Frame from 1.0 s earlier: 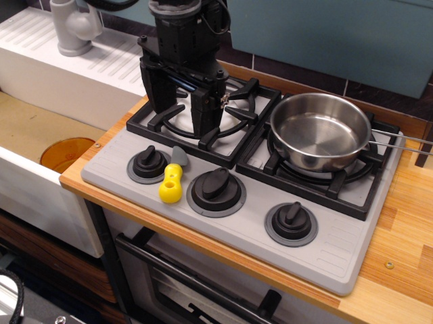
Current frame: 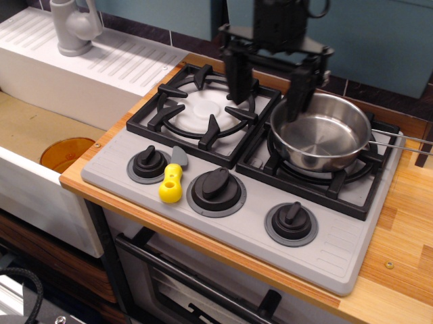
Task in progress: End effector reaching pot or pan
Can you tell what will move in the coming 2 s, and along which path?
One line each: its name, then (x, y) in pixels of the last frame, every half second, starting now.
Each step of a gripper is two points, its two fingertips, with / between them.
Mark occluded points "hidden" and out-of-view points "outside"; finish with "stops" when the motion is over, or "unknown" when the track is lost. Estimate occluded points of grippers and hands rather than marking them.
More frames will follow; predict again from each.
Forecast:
black robot gripper: (239, 102)/(294, 119) (252, 105)/(304, 121) (258, 105)/(306, 122) (250, 107)/(296, 125) (248, 120)/(289, 138)

